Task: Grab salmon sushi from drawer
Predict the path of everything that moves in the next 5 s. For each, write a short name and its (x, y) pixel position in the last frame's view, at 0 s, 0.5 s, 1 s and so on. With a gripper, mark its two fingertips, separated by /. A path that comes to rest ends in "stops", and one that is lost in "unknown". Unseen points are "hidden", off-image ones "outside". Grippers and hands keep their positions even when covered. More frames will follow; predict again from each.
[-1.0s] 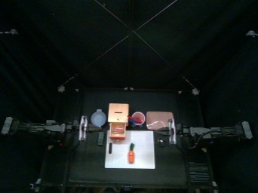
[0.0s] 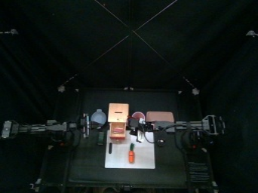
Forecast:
left gripper: (102, 124)/(102, 125) (103, 124)/(103, 125) (102, 119)/(102, 120) stops
right gripper: (131, 127)/(129, 134) (118, 127)/(117, 135) (115, 125)/(115, 133) (116, 125)/(115, 133) (116, 126)/(116, 134) (117, 127)/(116, 134) (117, 128)/(116, 134) stops

